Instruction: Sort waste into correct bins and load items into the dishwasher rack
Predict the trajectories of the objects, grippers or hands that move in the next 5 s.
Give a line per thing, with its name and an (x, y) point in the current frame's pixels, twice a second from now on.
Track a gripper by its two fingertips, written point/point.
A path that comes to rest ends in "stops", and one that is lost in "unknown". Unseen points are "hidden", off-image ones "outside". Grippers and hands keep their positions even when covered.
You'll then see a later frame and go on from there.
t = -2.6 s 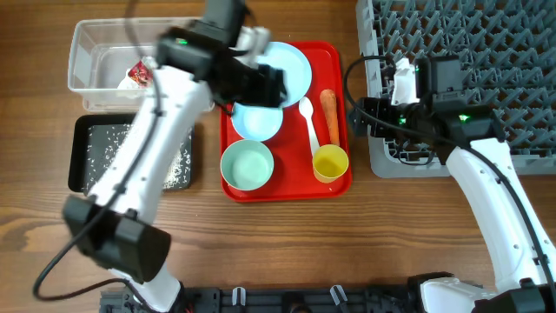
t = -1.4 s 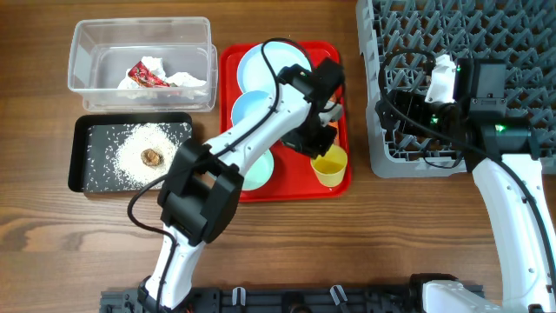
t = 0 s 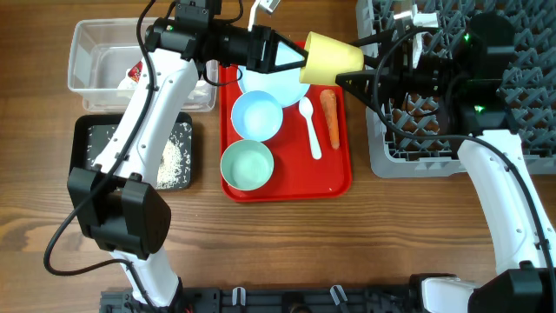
yellow cup: (331, 60) (333, 59) (341, 58) (383, 67) (424, 110) (411, 138) (406, 145) (406, 145) (406, 145) (406, 145) hidden
robot's left gripper: (312, 60)/(312, 60) (312, 60)/(314, 61) (311, 60)/(314, 62) (293, 62)/(307, 61) (252, 74)/(281, 73) (250, 79)/(279, 77) (249, 80)/(279, 78) (243, 87)/(273, 85) (222, 98)/(255, 98) (202, 98)/(236, 91) (176, 96)/(215, 80)
robot's right gripper: (337, 79)/(342, 51) (334, 78)/(337, 58) (350, 73)/(354, 55) (384, 71)/(401, 72) (432, 114)/(462, 122) (408, 134)/(437, 139) (392, 115)/(430, 122) (362, 72)/(395, 73) (324, 78)/(353, 75) (281, 104)/(305, 97) (278, 100)/(302, 92)

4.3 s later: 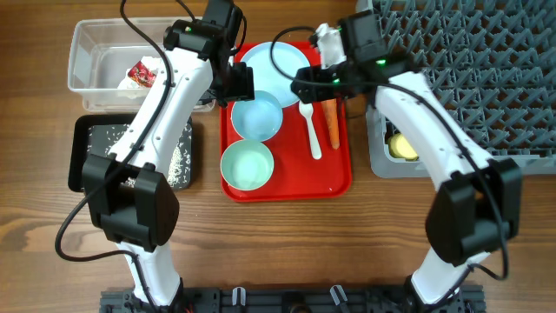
light blue bowl: (257, 116) (257, 116) (257, 116) (257, 116) (268, 96) (398, 11) (420, 26) (421, 38) (411, 46) (403, 54) (396, 62)
robot's left gripper: (213, 98)/(246, 95) (182, 96)/(222, 82) (178, 97)/(215, 81) stops
robot's right gripper: (291, 89)/(317, 84) (278, 99)/(302, 92) (277, 97)/(298, 89) (277, 105)/(287, 100) (291, 83)/(292, 83) outside (445, 11)/(445, 10) (423, 21)/(426, 18) (384, 35)/(408, 7) outside (284, 87)/(323, 81)

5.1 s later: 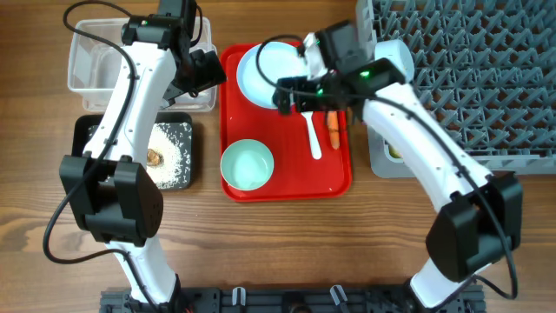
mint green bowl: (247, 164) (247, 164) (251, 158) (311, 90) (393, 33) (441, 36) (467, 37) (439, 68) stops
robot's right gripper: (274, 101)/(312, 98) (258, 151)/(288, 153) (271, 162)/(271, 162) (313, 104)/(314, 104) (522, 8)/(523, 8) (495, 30)/(495, 30) (482, 28)/(483, 28) (427, 33)/(460, 16) (374, 11)/(421, 1) (281, 66)/(320, 64) (287, 66)/(321, 69)

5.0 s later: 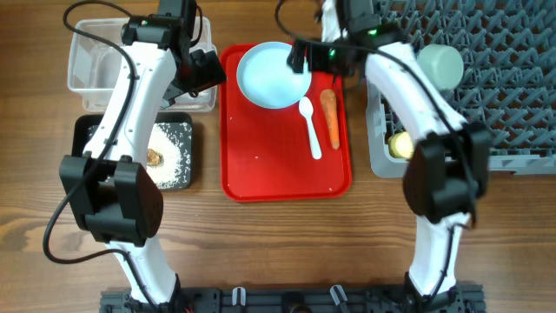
light blue plate: (275, 75) (275, 75) (274, 75) (273, 72) (305, 47) (336, 22) (361, 2) hidden (495, 40) stops
red tray: (286, 121) (286, 121) (286, 121) (285, 120) (283, 116) (280, 113) stops
robot's right gripper: (287, 66)/(321, 69) (280, 76)/(304, 81) (293, 59)/(316, 66) (304, 68)/(309, 70) (301, 73)/(306, 75) (316, 61)/(316, 61) outside outside (550, 15)/(551, 15) (495, 19)/(549, 10) (370, 13)/(405, 13)

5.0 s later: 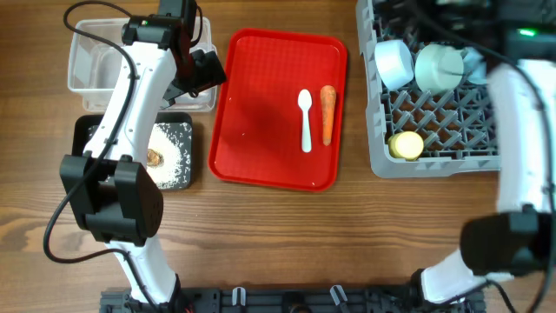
white plastic spoon: (306, 119) (306, 119) (304, 115) (301, 109) (301, 96) (369, 111) (437, 125) (459, 127) hidden (459, 127) (459, 127)
robot's left gripper: (176, 100)/(216, 83) (176, 100)/(216, 83) (176, 100)/(216, 83) (176, 100)/(216, 83) (176, 100)/(216, 83) (176, 100)/(216, 83) (176, 100)/(216, 83) (176, 100)/(216, 83) (176, 100)/(216, 83) (176, 100)/(216, 83) (201, 72)/(237, 51)
robot's right gripper: (370, 13)/(405, 13) (282, 98)/(313, 99) (293, 115)/(307, 117) (294, 112)/(296, 113) (298, 90)/(300, 90) (469, 64)/(472, 66) (486, 117)/(487, 120) (483, 80)/(497, 122) (348, 52)/(390, 63) (351, 58)/(392, 69) (483, 50)/(518, 82)

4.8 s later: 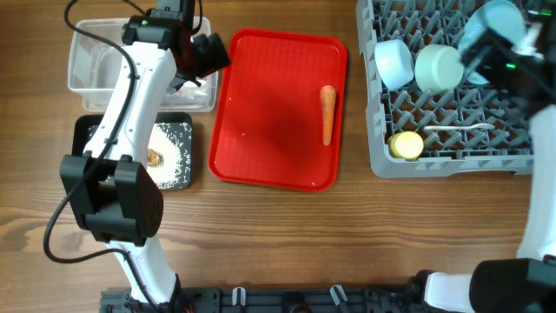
orange carrot: (328, 114) (328, 114) (328, 114) (328, 114) (316, 117) (300, 117) (206, 118) (138, 138) (145, 152) (157, 156) (157, 156)
brown food scrap: (152, 157) hidden (152, 157) (152, 157) (152, 157) (152, 157) (152, 157) (152, 157) (162, 156) (176, 148) (176, 148)
robot's left gripper: (185, 80)/(223, 62) (261, 58)/(299, 47) (298, 87)/(336, 93) (305, 98)/(335, 116) (309, 114)/(316, 117) (299, 123)/(304, 125) (198, 118)/(206, 118) (125, 155)/(131, 153) (146, 165)/(159, 154) (138, 152)/(166, 131) (221, 81)/(266, 80)
robot's right gripper: (471, 49)/(509, 79) (481, 49)/(515, 81) (480, 50)/(515, 82) (480, 50)/(515, 82) (480, 50)/(515, 82) (480, 50)/(515, 82) (480, 49)/(514, 81) (480, 48)/(514, 80) (479, 49)/(513, 81) (478, 50)/(512, 82) (461, 56)/(498, 84)

